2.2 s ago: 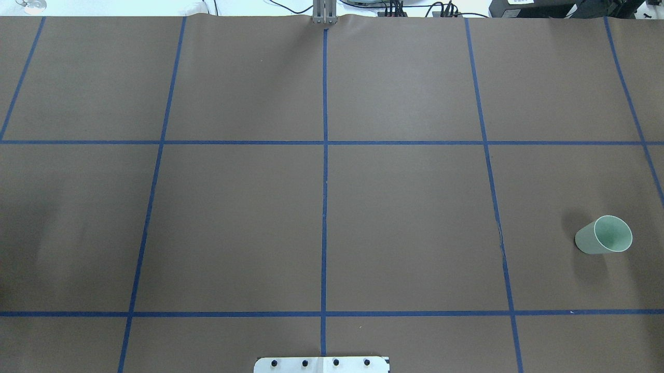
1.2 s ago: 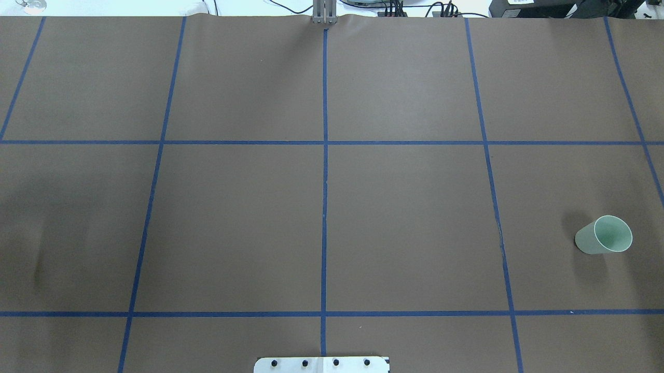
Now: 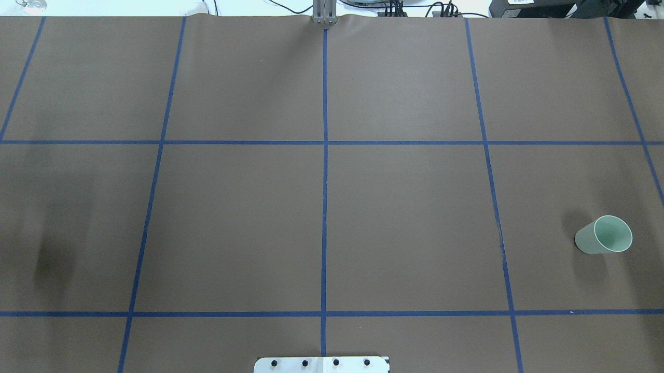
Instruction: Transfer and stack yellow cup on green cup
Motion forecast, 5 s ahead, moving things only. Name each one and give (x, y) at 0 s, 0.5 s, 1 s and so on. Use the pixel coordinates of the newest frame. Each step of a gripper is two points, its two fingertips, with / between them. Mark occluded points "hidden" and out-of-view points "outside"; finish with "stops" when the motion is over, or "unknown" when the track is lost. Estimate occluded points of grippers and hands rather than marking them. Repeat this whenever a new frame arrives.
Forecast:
yellow cup: hidden hidden hidden hidden hidden hidden (253, 161) (277, 164) (285, 164) stops
robot's left gripper: outside outside outside outside/(18, 89) (102, 94)/(125, 109) (204, 128)/(218, 151) (263, 152)/(268, 182) (284, 153)/(288, 185) (290, 154)/(293, 187) (293, 150)/(296, 183) (291, 144)/(294, 179)
robot's right gripper: outside outside outside outside outside outside outside (631, 100)/(656, 102) (519, 78)/(551, 86) (412, 97)/(453, 108) (339, 141)/(384, 150)

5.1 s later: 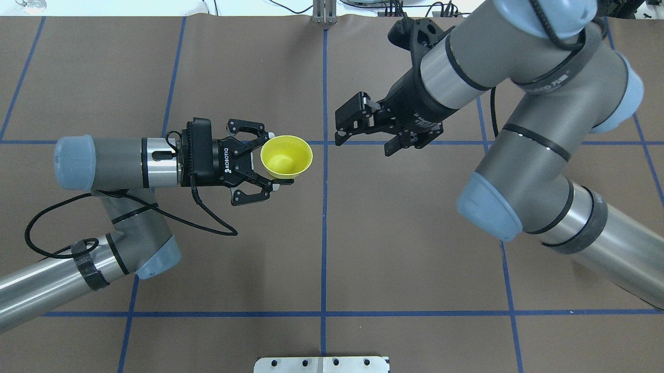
robot's right gripper: (332, 144)/(378, 154) (294, 156)/(342, 165) (292, 150)/(338, 159) (286, 142)/(333, 151) (281, 143)/(327, 151) (273, 144)/(321, 152) (285, 147)/(334, 155) (284, 152)/(332, 159) (284, 165)/(331, 168) (292, 173)/(323, 175) (301, 172)/(306, 172)

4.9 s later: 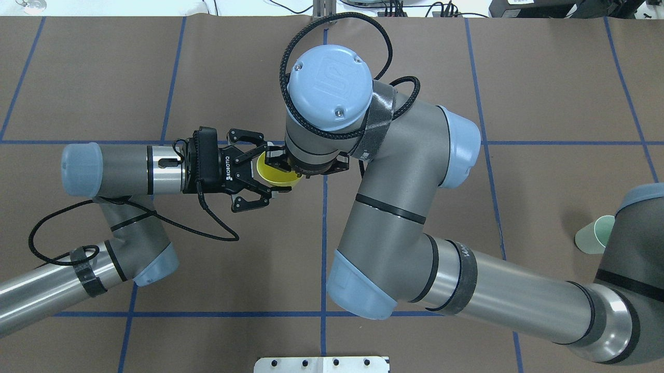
yellow cup: (280, 168) (296, 164) (325, 153) (380, 119) (440, 92) (474, 84) (490, 80) (504, 81) (527, 86) (560, 115) (605, 169)
robot's left gripper: (289, 154)/(292, 187) (288, 151)/(291, 191) (285, 149)/(288, 195) (279, 135)/(287, 179) (254, 102)/(271, 142) (169, 70)/(192, 104) (75, 66)/(104, 96) outside outside outside outside
robot's right gripper: (300, 172)/(309, 173) (302, 169)/(305, 170) (327, 165)/(329, 166) (399, 120)/(401, 120) (463, 88)/(465, 88) (492, 81)/(494, 81) (510, 78)/(512, 78) (526, 78)/(528, 78) (555, 85)/(557, 85) (589, 118)/(591, 117) (629, 165)/(631, 165)

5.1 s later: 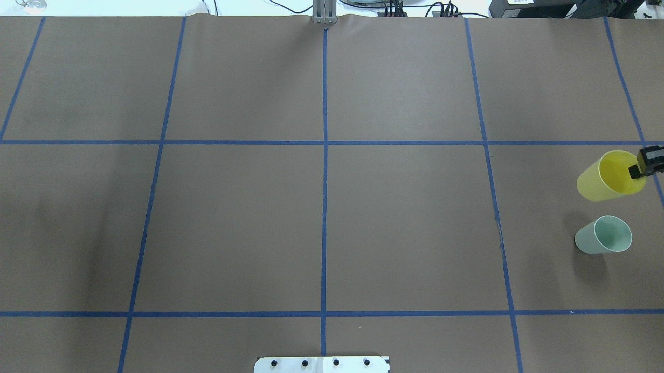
yellow cup: (611, 176) (625, 212) (631, 222) (623, 227) (615, 231) stops
robot's right gripper: (632, 171)/(634, 171) (647, 212)/(649, 211) (653, 221)/(654, 221) (653, 220)/(655, 220) (641, 215)/outside (654, 185)/outside outside outside outside outside outside

